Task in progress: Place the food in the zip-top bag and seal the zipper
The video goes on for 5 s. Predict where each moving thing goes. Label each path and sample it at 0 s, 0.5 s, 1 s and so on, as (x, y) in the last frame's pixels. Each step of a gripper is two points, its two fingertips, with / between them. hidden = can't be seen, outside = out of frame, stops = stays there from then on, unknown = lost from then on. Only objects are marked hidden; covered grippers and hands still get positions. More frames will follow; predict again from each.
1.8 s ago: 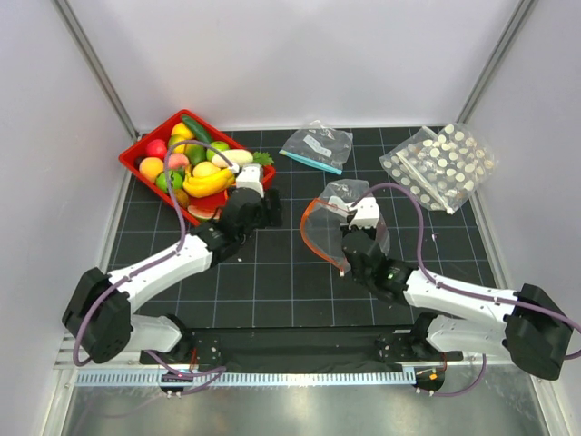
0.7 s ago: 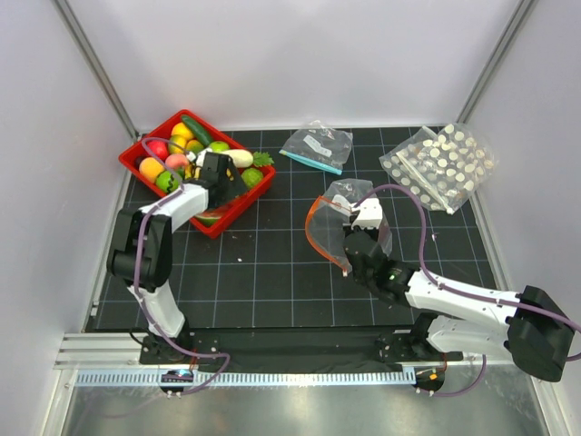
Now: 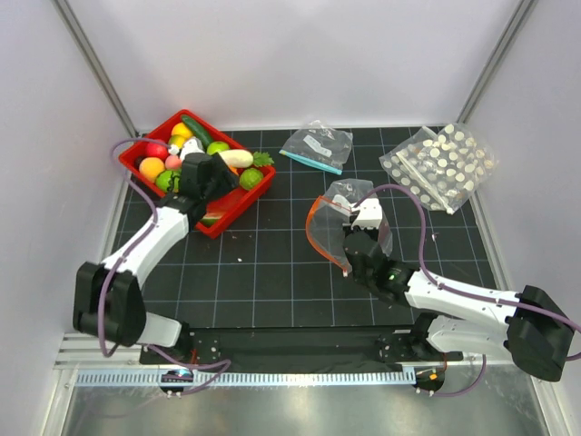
orange fruit: (227, 173) (293, 212) (319, 222) (342, 237) (358, 247) stops
bumpy green round fruit: (251, 178) (251, 178) (251, 178) (251, 178) (251, 178) (251, 178) (251, 179) (250, 179) (249, 180) (264, 197) (281, 213)
robot's left gripper: (223, 186)/(237, 178) (284, 217)/(300, 217) (315, 226)/(331, 230) (321, 221)/(349, 227) (293, 205)/(324, 210) (232, 189)/(261, 179) (233, 185)/(262, 175) (234, 185)/(261, 175) (241, 184)/(257, 178) (237, 184)/(255, 177) (266, 214)/(284, 215)

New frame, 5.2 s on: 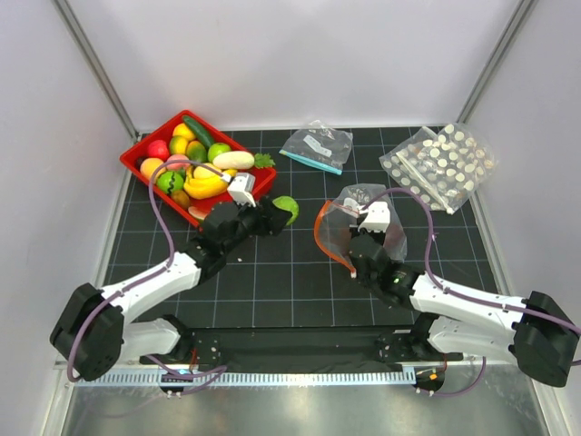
clear bag with orange zipper: (361, 226) (362, 226) (362, 227) (363, 228) (364, 228) (369, 228) (359, 224) (334, 215) (332, 221) (342, 226) (350, 232)
orange fruit: hidden hidden hidden hidden hidden hidden (360, 245) (329, 237) (318, 244) (335, 250) (348, 256)
bumpy green round fruit: (285, 210) (319, 226) (336, 240) (340, 247) (341, 246) (345, 247) (339, 242) (322, 227) (332, 230) (346, 229) (351, 231)
robot's left gripper: (273, 210)/(290, 212) (309, 223)/(323, 232) (320, 227)/(343, 240) (299, 218)/(323, 227) (305, 230)/(321, 235) (315, 242)/(328, 246) (318, 232)/(318, 232) (307, 224)/(307, 224) (325, 221)/(325, 221) (322, 219)/(322, 219) (324, 224)/(324, 224)
robot's right gripper: (362, 223)/(362, 223) (362, 223)/(362, 223) (363, 221)/(363, 221) (363, 221)/(363, 221) (365, 222)/(365, 222) (374, 223)/(374, 223) (370, 224)/(370, 224) (368, 213)/(368, 213) (379, 198)/(379, 198) (380, 202)/(380, 202) (373, 208)/(373, 208)

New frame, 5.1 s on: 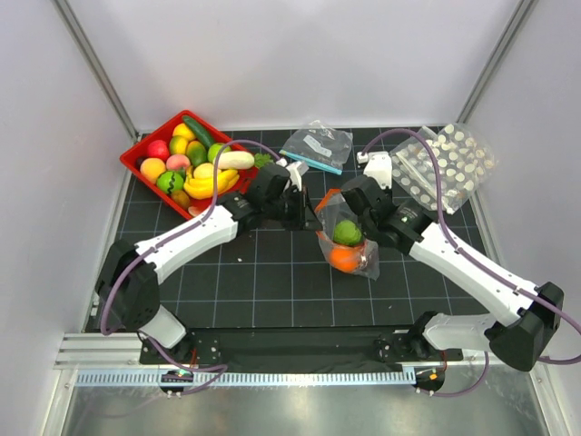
clear bag with orange zipper: (349, 233) (365, 234) (367, 235) (368, 238) (370, 240) (370, 240) (370, 240) (370, 240) (371, 240) (374, 240) (376, 240)
orange fruit: (344, 257) (367, 252) (367, 254) (366, 253) hidden hidden hidden hidden hidden hidden hidden
bumpy green round fruit: (348, 234) hidden hidden (384, 224) (386, 223) stops
white radish with green leaves: (241, 161) (241, 161) (241, 161) (241, 161) (241, 161) (241, 161) (239, 160) (236, 156) (247, 159) (288, 199) (314, 241)
robot's left gripper: (321, 227)/(322, 227) (330, 228)/(332, 228) (284, 211)/(314, 211) (243, 201)/(271, 192) (226, 175)/(244, 152) (235, 175)/(243, 150) (241, 174)/(246, 152) (238, 162)/(239, 153) (250, 161)/(256, 153) (285, 215)/(296, 213) (310, 250)/(322, 254)
robot's right gripper: (373, 205)/(373, 205) (388, 197)/(388, 197) (374, 208)/(374, 208) (361, 219)/(361, 219) (362, 220)/(362, 220) (362, 219)/(362, 219) (362, 219)/(362, 219) stops

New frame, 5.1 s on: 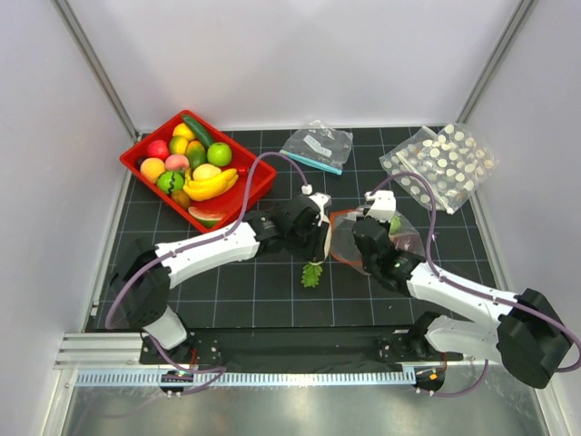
orange fruit: hidden hidden (379, 257) (379, 258) (382, 260) (385, 262) (382, 264) (385, 260) (392, 255) (378, 259) (375, 261)
white radish with green leaves: (319, 248) (344, 253) (346, 253) (350, 249) (355, 247) (359, 250) (357, 248) (368, 239) (384, 229) (369, 236) (361, 241)
robot's left gripper: (312, 253)/(323, 257) (337, 259)/(347, 264) (340, 258)/(350, 262) (351, 245)/(362, 248) (337, 241)/(362, 247) (318, 241)/(343, 246) (332, 243)/(332, 243) (337, 225)/(337, 225) (339, 233)/(339, 233) (334, 236)/(336, 236) (328, 224)/(329, 224)
robot's right gripper: (367, 220)/(367, 220) (370, 221)/(370, 221) (374, 218)/(374, 218) (374, 220)/(374, 220) (380, 222)/(380, 222) (384, 224)/(384, 224) (385, 223)/(385, 223) (388, 218)/(388, 218) (406, 191)/(406, 191) (386, 213)/(386, 213) (369, 215)/(381, 216)

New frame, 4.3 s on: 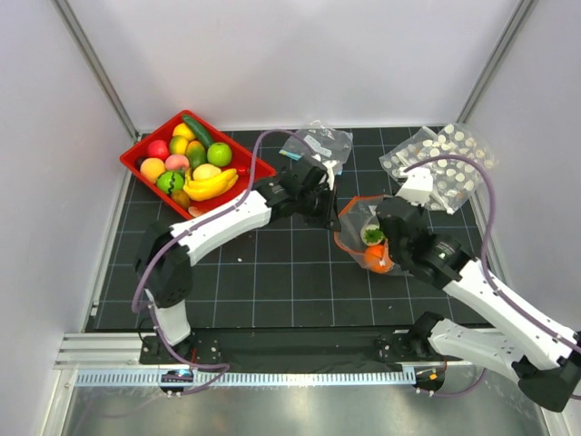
white radish with green leaves: (372, 234) (364, 239) (357, 243) (357, 243) (359, 243) stops
robot's left gripper: (340, 229)/(341, 229) (328, 226)/(330, 226) (330, 216)/(337, 217) (280, 203)/(310, 203) (244, 207)/(274, 201) (229, 204)/(259, 197) (228, 202)/(259, 196) (220, 201)/(251, 194) (210, 203)/(241, 193) (201, 194)/(231, 182) (189, 200)/(209, 182)
robot's right gripper: (394, 206)/(394, 206) (372, 212)/(383, 213) (371, 220)/(378, 220) (375, 216)/(375, 216) (378, 215)/(378, 215) (376, 212)/(376, 212) (373, 213)/(373, 213) (373, 215)/(373, 215) stops

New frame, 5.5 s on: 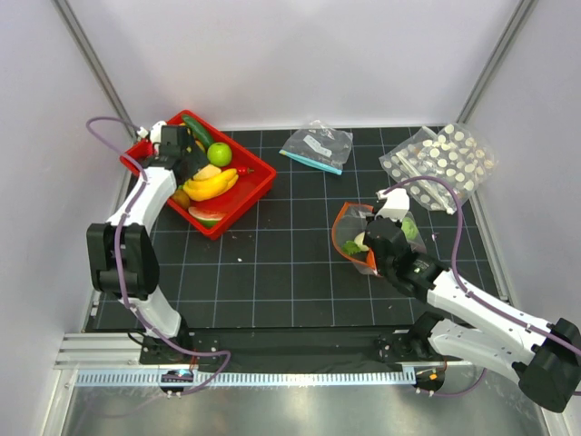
brown kiwi: (181, 198) (181, 198) (181, 198) (194, 204) (197, 208) (199, 209) (202, 210) hidden hidden hidden hidden
robot's left gripper: (179, 180)/(201, 163) (177, 184)/(203, 177) (173, 189)/(200, 184) (179, 197)/(198, 192) (185, 201)/(212, 194) (188, 207)/(215, 201) (193, 212)/(216, 209) (199, 195)/(218, 193) (273, 192)/(292, 194) (335, 229)/(354, 236) (350, 237)/(378, 247)

